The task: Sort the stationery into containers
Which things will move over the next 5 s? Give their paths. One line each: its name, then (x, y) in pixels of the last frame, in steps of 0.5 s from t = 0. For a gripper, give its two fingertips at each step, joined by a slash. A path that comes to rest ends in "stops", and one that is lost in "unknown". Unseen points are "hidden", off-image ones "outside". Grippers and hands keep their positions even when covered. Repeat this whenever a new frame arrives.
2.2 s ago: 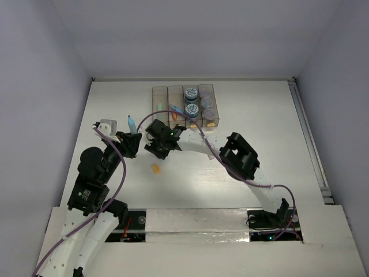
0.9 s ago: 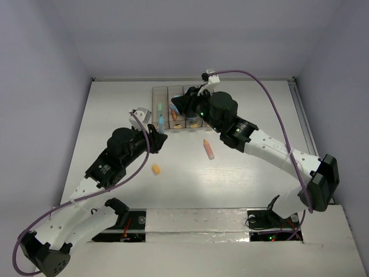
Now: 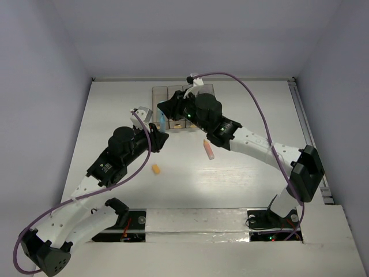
blue highlighter cap: (161, 105) (162, 102) (160, 104) (159, 107) (157, 110) (158, 114) stops
left gripper: (158, 132)/(168, 135) (157, 132)/(167, 134) (156, 132)/(167, 135) (156, 132)/(167, 135) (155, 132)/(165, 135) (154, 133)/(165, 137) (155, 135)/(165, 138) (155, 136)/(165, 140) (154, 136)/(164, 140) (153, 134)/(164, 139) (149, 126)/(166, 133)
right gripper: (157, 105)/(160, 108) (157, 102)/(160, 105) (155, 105)/(158, 108) (154, 107)/(157, 110) (152, 110)/(155, 113) (153, 114)/(157, 117) (154, 116)/(158, 119) (154, 117)/(158, 120) (155, 117)/(159, 120) (156, 117)/(160, 120) (156, 114)/(159, 117)

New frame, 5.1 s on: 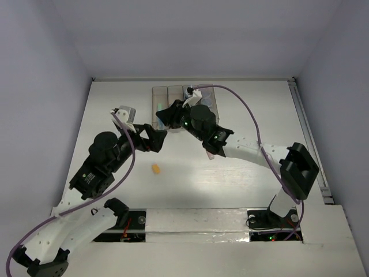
blue highlighter: (160, 122) (160, 113) (159, 111) (162, 112) (165, 113) stops
blue highlighter cap: (159, 115) (159, 104) hidden hidden (165, 109) stops
orange highlighter: (209, 149) (209, 149) (209, 149) (209, 149) (209, 149) (208, 147) (207, 145) (203, 139) (180, 126) (158, 126) (151, 126)
left gripper: (148, 125)/(167, 132) (135, 131)/(158, 136) (131, 132)/(155, 136) (133, 132)/(156, 136) (134, 131)/(157, 136) (138, 131)/(160, 138) (144, 132)/(163, 140) (150, 132)/(167, 142) (150, 131)/(166, 141) (146, 129)/(161, 138) (145, 129)/(158, 137)
right gripper: (156, 113)/(159, 117) (155, 99)/(161, 104) (153, 100)/(161, 104) (171, 112)/(178, 116) (188, 125)/(195, 128) (198, 135)/(206, 137) (201, 138)/(208, 140) (199, 135)/(205, 137) (176, 121)/(180, 124) (154, 123)/(158, 125) (147, 124)/(151, 126)

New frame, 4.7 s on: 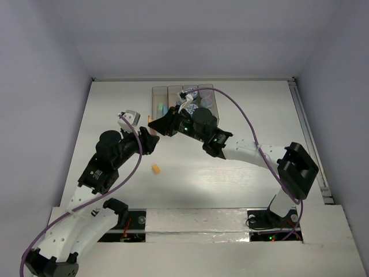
orange highlighter: (152, 126) (151, 126) (150, 127) (146, 126) (141, 126) (133, 125) stops
orange highlighter cap: (156, 168) (156, 168) (156, 168) (156, 168) (156, 168) (156, 168) hidden hidden (161, 162) (162, 159) (163, 157)
left gripper: (145, 128)/(159, 137) (145, 130)/(157, 136) (145, 132)/(156, 136) (142, 132)/(152, 135) (137, 132)/(148, 133) (130, 131)/(141, 132) stops
right gripper: (148, 124)/(151, 126) (147, 125)/(150, 126) (146, 126)/(150, 128) (157, 143)/(163, 145) (162, 158)/(172, 162) (158, 170)/(168, 172) (155, 174)/(163, 175) (155, 172)/(162, 174) (160, 167)/(167, 170) (165, 161)/(172, 164) (166, 157)/(173, 158)

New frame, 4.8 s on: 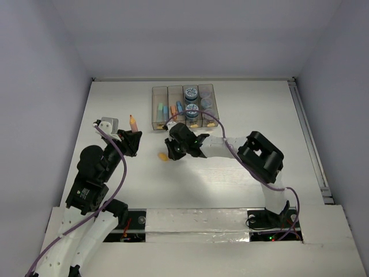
orange highlighter: (134, 125) (134, 125) (134, 125) (134, 125) (134, 125) (134, 125) (134, 125) (134, 125) (135, 125) (150, 127) (162, 129)
orange highlighter cap: (163, 156) (163, 157) (163, 157) (163, 157) (163, 157) (163, 157) (163, 157) (165, 157) (170, 156) hidden (171, 98)
left gripper: (131, 131)/(142, 132) (131, 131)/(142, 132) (131, 131)/(142, 132) (131, 131)/(142, 132) (131, 131)/(142, 132) (131, 131)/(142, 132) (131, 131)/(142, 132) (131, 131)/(142, 132) (132, 132)/(143, 132) (145, 133)/(156, 135) (157, 134)/(168, 137)
right gripper: (169, 158)/(175, 160) (163, 155)/(172, 155) (158, 155)/(171, 152) (158, 159)/(171, 156) (158, 162)/(170, 158) (157, 162)/(168, 158) (158, 162)/(167, 157) (160, 162)/(169, 157) (166, 160)/(173, 156) (171, 104)/(175, 111) (166, 99)/(169, 101)

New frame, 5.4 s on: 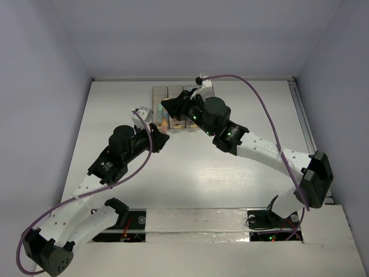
orange highlighter: (164, 127) (163, 126) (160, 124) (159, 124) (158, 124) (157, 125) (156, 125) (156, 125) (157, 126) (156, 128) (160, 124)
orange highlighter cap: (165, 102) (162, 107) (159, 109) (158, 112) (157, 114) (156, 115) (155, 115) (157, 115) (158, 117) (158, 121) (162, 115)
left gripper: (159, 133)/(170, 136) (158, 132)/(168, 135) (156, 131)/(166, 134) (155, 131)/(165, 134) (154, 132)/(165, 134) (153, 132)/(164, 135) (151, 132)/(161, 136) (151, 132)/(161, 136) (151, 134)/(159, 138) (150, 136)/(159, 140) (143, 133)/(159, 139)
right gripper: (161, 102)/(164, 104) (156, 107)/(160, 110) (154, 109)/(158, 112) (153, 112)/(157, 114) (152, 114)/(156, 116) (152, 115)/(155, 117) (151, 116)/(154, 118) (152, 115)/(156, 118) (153, 118)/(157, 120) (153, 121)/(157, 123) (158, 113)/(162, 116)

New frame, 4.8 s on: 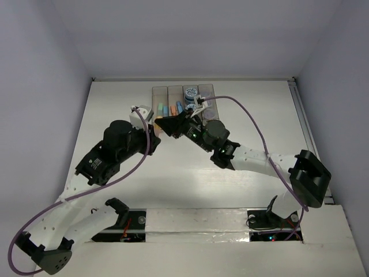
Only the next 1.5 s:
orange highlighter: (157, 127) (163, 120) (162, 117) (161, 114)
orange highlighter cap: (159, 119) (164, 111) (163, 109) (161, 108)
left gripper: (152, 135)/(161, 140) (134, 130)/(157, 138) (129, 132)/(152, 139) (124, 134)/(148, 139)
right gripper: (155, 120)/(159, 122) (161, 106)/(165, 109) (158, 104)/(167, 106) (160, 103)/(173, 104)

